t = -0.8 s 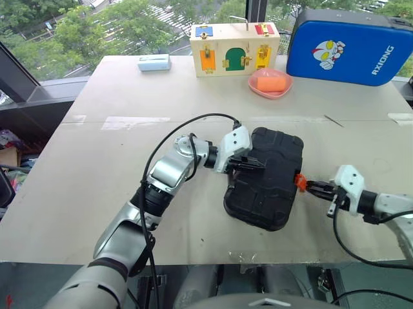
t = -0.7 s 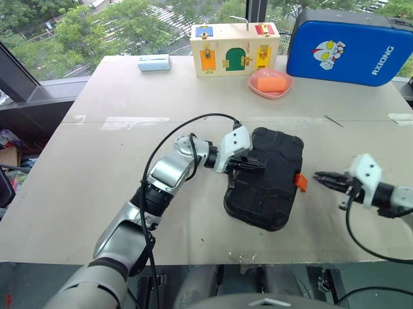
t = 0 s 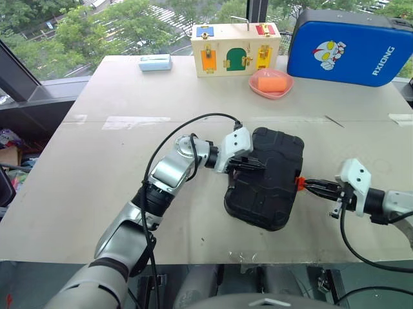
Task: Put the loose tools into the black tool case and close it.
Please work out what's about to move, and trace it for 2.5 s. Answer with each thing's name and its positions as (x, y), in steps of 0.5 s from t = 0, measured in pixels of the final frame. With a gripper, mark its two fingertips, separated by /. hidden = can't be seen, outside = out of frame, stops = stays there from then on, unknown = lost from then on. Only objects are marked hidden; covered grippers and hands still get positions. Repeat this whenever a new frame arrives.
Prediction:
right gripper: (303, 186)/(304, 182) (305, 195)/(307, 192) (298, 191)/(300, 186) (297, 189)/(299, 184) (296, 188)/(298, 183) (292, 178)/(292, 173)

